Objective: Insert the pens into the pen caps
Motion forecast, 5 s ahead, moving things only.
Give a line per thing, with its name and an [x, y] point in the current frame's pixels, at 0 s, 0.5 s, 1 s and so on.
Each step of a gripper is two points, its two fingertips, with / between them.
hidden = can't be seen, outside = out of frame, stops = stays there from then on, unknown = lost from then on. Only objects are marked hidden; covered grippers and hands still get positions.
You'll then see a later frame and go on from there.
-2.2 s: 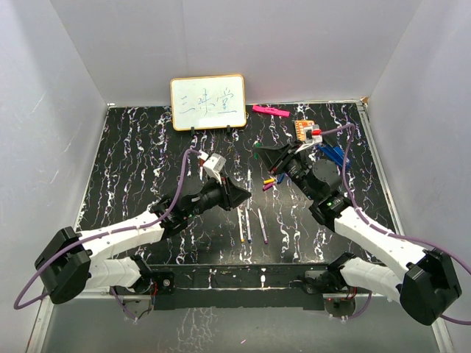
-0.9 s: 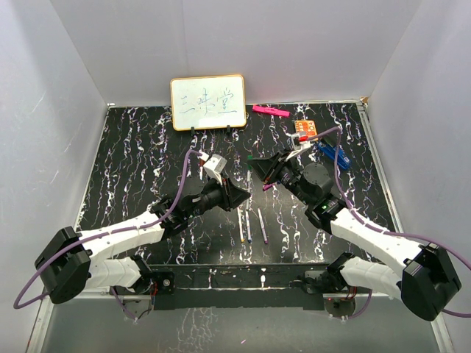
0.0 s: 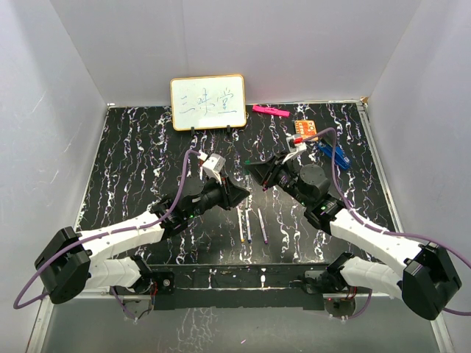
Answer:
white pen with green tip: [247, 188] [241, 190] [239, 190] [236, 188] [230, 189] [223, 190] [214, 176] [210, 175] [209, 174] [209, 174] hidden
green pen cap: [247, 167] [238, 173] [236, 173] [233, 171] [233, 170] [230, 181] hidden hidden hidden hidden hidden
robot's left gripper: [248, 191]/[249, 192] [242, 191]/[243, 192] [238, 189]/[240, 190] [235, 189]/[237, 190] [231, 188]/[233, 188] [225, 194]/[227, 194] [213, 176]/[215, 176] [208, 175]/[209, 175] [208, 173]/[209, 173] [206, 174]/[210, 174] [206, 166]/[212, 166]
robot's right gripper: [246, 164]/[248, 164] [237, 171]/[239, 170] [235, 171]/[237, 170] [232, 173]/[234, 172] [235, 158]/[242, 156] [255, 138]/[278, 143] [263, 157]/[286, 163] [269, 162]/[291, 168] [268, 163]/[291, 169] stops

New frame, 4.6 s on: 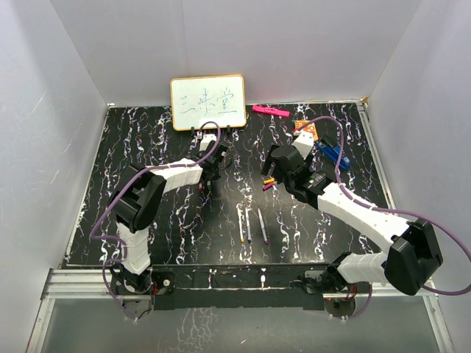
white pen with yellow tip: [241, 225] [241, 225] [241, 225] [241, 225] [241, 225] [238, 225] [232, 224] [225, 224] [219, 221] stops
robot's left gripper: [206, 174]/[210, 174] [207, 164]/[213, 163] [223, 199]/[233, 200] [227, 216]/[239, 218] [230, 221]/[242, 223] [230, 223]/[242, 226] [228, 223]/[237, 226] [219, 225]/[229, 229] [218, 219]/[227, 222] [216, 216]/[224, 219] [211, 222]/[218, 224]
robot's right gripper: [267, 164]/[289, 170] [268, 167]/[290, 173] [268, 168]/[291, 175] [270, 174]/[295, 182] [270, 175]/[295, 183] [270, 176]/[295, 183] [269, 177]/[294, 184] stops

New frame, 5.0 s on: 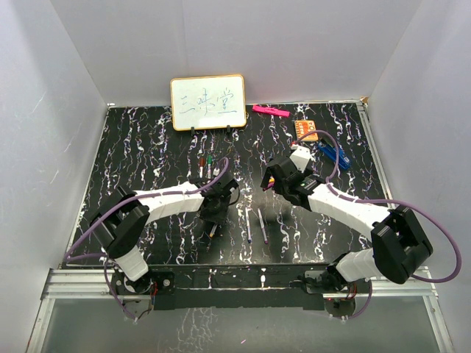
white pen with yellow tip: [217, 222] [217, 222] [215, 225] [213, 227] stops
robot's left gripper: [211, 222]/[218, 224] [215, 225]/[216, 226] [215, 226]/[217, 226] [216, 226]/[217, 227] [209, 231]/[210, 232] stops
robot's right gripper: [268, 180]/[293, 187] [268, 180]/[293, 187] [267, 177]/[292, 184] [268, 174]/[280, 177] [270, 175]/[282, 179] [266, 178]/[278, 181] [263, 179]/[275, 182] [263, 179]/[275, 182] [262, 176]/[270, 178] [263, 177]/[269, 178] [261, 180]/[265, 181]

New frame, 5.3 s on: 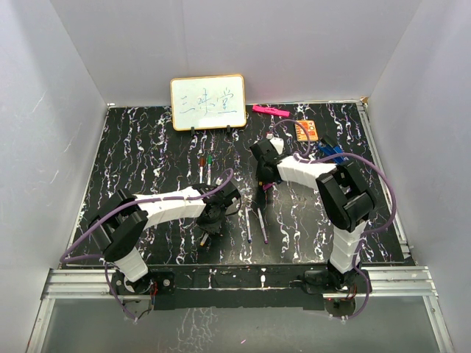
white pen with yellow tip: [210, 229] [213, 224] [225, 201] [240, 191] [253, 190] [256, 187] stops
yellow pen cap: [261, 180] [260, 178] [268, 160] [271, 153] [265, 149] [261, 152] [261, 154] [260, 156] [259, 158] [259, 160] [257, 163]
robot's left gripper: [208, 231]/[209, 232] [212, 224]/[213, 225] [226, 202]/[227, 202] [242, 193]/[243, 194] [255, 191]/[256, 192] stops
robot's right gripper: [262, 180]/[263, 181] [261, 179]/[262, 179] [264, 153]/[266, 153] [272, 148]/[273, 148] [265, 148]/[267, 147] [261, 150]/[262, 150] [260, 153]/[262, 152] [260, 154]/[261, 153] [259, 157]/[261, 156] [259, 157]/[260, 157] [258, 162]/[259, 161]

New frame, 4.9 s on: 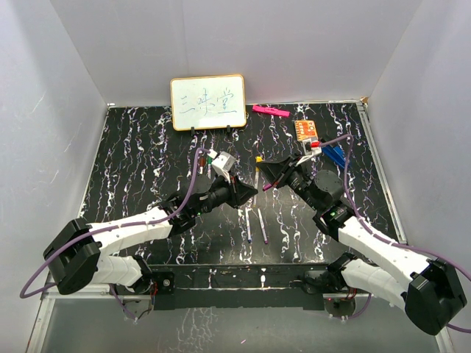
white pen with yellow tip: [256, 186] [253, 184] [250, 182] [248, 181] [239, 182] [225, 182] [221, 177] [218, 173] stops
yellow pen cap: [258, 163] [254, 163] [249, 161] [247, 161] [240, 162] [227, 165] hidden hidden hidden hidden [220, 159]
robot's left gripper: [257, 189]/[257, 190] [253, 185]/[253, 185] [250, 181]/[251, 181] [248, 181]/[248, 181] [237, 176]/[238, 176] [225, 184]/[226, 184] [218, 179]/[219, 179] [216, 174]/[219, 174] [214, 174]/[221, 174] [225, 169]/[235, 170] [235, 209]/[246, 213]
robot's right gripper: [258, 162]/[259, 161] [254, 164]/[255, 163] [248, 161]/[249, 161] [247, 162]/[248, 162] [244, 172]/[251, 172] [255, 164]/[276, 168] [264, 176]/[286, 181] [265, 180]/[287, 185] [264, 181]/[286, 186] [265, 183]/[288, 188] [276, 185]/[299, 194]

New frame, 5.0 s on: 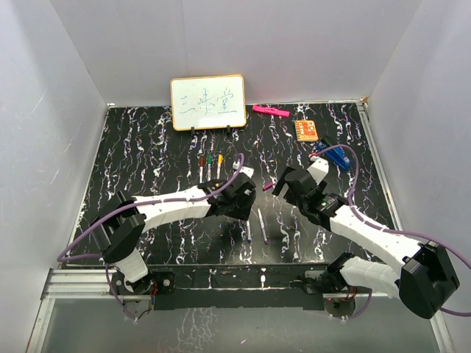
white pen with blue tip: [248, 225] [248, 225] [243, 224] [235, 221] [228, 219] [228, 219] [228, 219] [222, 220] stops
robot's left gripper: [235, 211]/[246, 214] [239, 220]/[251, 224] [238, 223]/[248, 228] [229, 227]/[236, 231] [222, 221]/[229, 224] [225, 223]/[226, 223] [226, 222]/[227, 222] [221, 222]/[222, 223] [218, 222]/[219, 222] stops
robot's right gripper: [278, 185]/[301, 195] [286, 188]/[309, 199] [286, 188]/[309, 199] [286, 187]/[308, 198] [285, 188]/[308, 198] [285, 186]/[307, 197] [291, 185]/[303, 190] [285, 173]/[292, 176] [279, 177]/[288, 179] stops

